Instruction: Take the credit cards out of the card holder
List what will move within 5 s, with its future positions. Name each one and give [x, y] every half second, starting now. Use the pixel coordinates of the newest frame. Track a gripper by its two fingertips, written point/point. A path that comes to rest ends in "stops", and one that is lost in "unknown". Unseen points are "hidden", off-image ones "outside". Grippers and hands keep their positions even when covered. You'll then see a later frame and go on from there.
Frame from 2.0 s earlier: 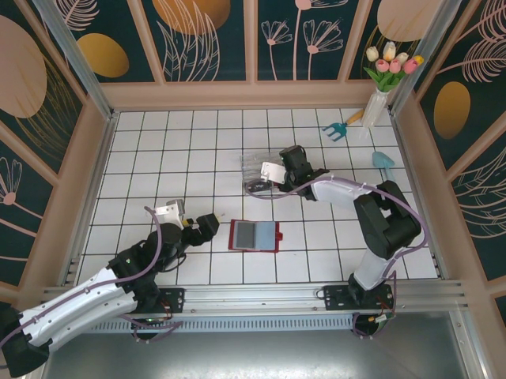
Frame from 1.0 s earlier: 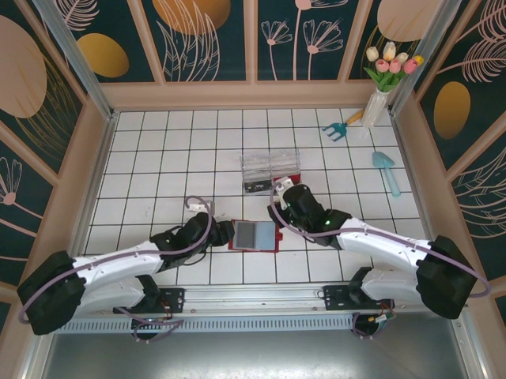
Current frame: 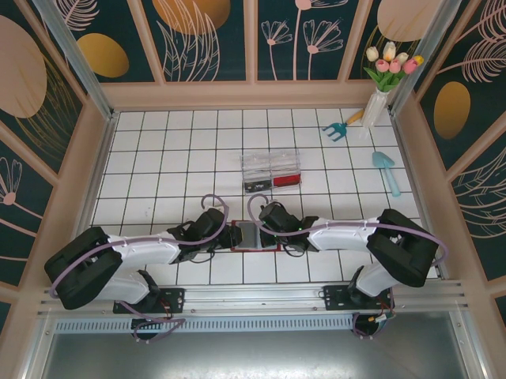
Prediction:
black VIP card: [247, 235] [248, 235] [248, 235] [249, 235] [260, 232] [266, 235] [268, 235] stops
robot's left gripper: [233, 235]/[241, 234] [238, 230]/[246, 229] [238, 236]/[246, 234] [244, 234]/[252, 233] [261, 230]/[268, 229] [257, 225]/[264, 224] [239, 227]/[242, 226] [238, 234]/[240, 233] [240, 233]/[242, 233] stops
robot's right gripper: [265, 230]/[265, 230] [268, 230]/[268, 230] [269, 233]/[269, 233] [268, 233]/[268, 233] [275, 228]/[275, 228] [277, 229]/[277, 229] [257, 226]/[261, 226] [254, 230]/[258, 230] [254, 231]/[258, 231] [257, 232]/[262, 233] [259, 233]/[262, 234]

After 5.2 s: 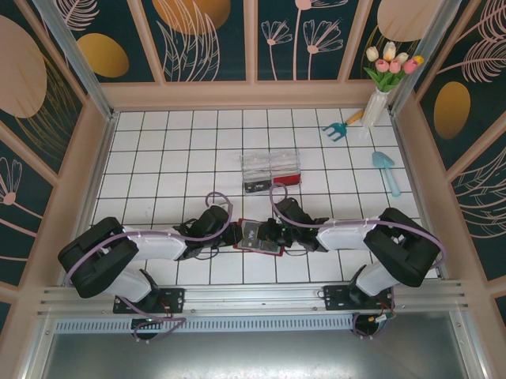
black VIP card: [251, 235] [252, 235] [269, 231] [272, 216] hidden hidden hidden hidden hidden hidden hidden
robot's left gripper: [242, 233]/[243, 232] [242, 233]/[243, 233] [241, 233]/[242, 233] [222, 218]/[239, 213] [197, 214]/[216, 208] [192, 217]/[211, 210] [192, 217]/[211, 211] [191, 218]/[211, 212] [191, 220]/[211, 213] stops
robot's right gripper: [259, 233]/[262, 234] [262, 234]/[262, 234] [276, 228]/[276, 228] [274, 198]/[274, 198] [267, 187]/[267, 187] [268, 190]/[268, 190] [261, 185]/[261, 185] [262, 184]/[262, 184] [260, 185]/[260, 185] [259, 182]/[258, 179] [258, 181]/[258, 175]

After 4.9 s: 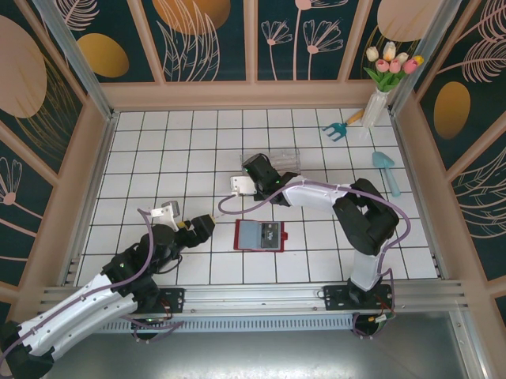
black VIP card: [270, 235] [270, 235] [270, 235] [270, 235] [269, 235] [269, 235] [268, 235] [266, 234] [258, 229] [247, 217] hidden
robot's left gripper: [191, 222]/[211, 216] [191, 222]/[210, 216] [195, 223]/[215, 218] [222, 227]/[233, 224] [244, 228]/[251, 226] [254, 233]/[260, 232] [260, 237]/[263, 236] [262, 235]/[263, 235] [253, 231]/[253, 231] [242, 210]/[243, 210] [243, 191]/[244, 192]
robot's right gripper: [259, 181]/[258, 175] [258, 181]/[258, 174] [263, 177]/[265, 169] [271, 192]/[271, 191] [281, 232]/[281, 232] [279, 236]/[279, 236] [277, 236]/[277, 236] [277, 236]/[277, 236] [277, 236]/[277, 236] [278, 219]/[285, 217] [298, 207]/[322, 204]

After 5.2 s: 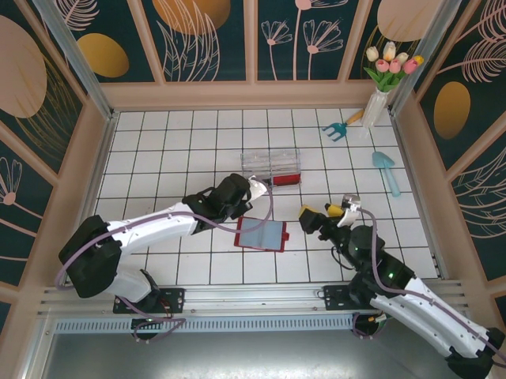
robot's left gripper: [244, 190]/[244, 190] [256, 184]/[256, 185] [261, 184]/[261, 184] [258, 183]/[258, 184] [258, 178]/[258, 183] [254, 173]/[255, 180] [254, 168]/[256, 177] [254, 164]/[257, 173] [221, 154]/[246, 173] [153, 167]/[183, 163] [124, 178]/[150, 166]
robot's right gripper: [304, 206]/[327, 204] [305, 207]/[329, 206] [306, 208]/[329, 207] [305, 208]/[329, 207] [305, 209]/[329, 208] [305, 210]/[328, 208] [304, 210]/[328, 208] [304, 211]/[327, 210] [305, 202]/[331, 202] [328, 162]/[357, 168] [349, 167]/[376, 174]

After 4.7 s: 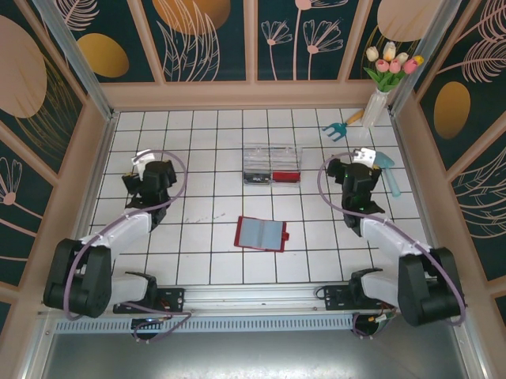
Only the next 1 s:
robot's right gripper: [341, 158]/[371, 165] [349, 170]/[376, 176] [344, 171]/[371, 175]

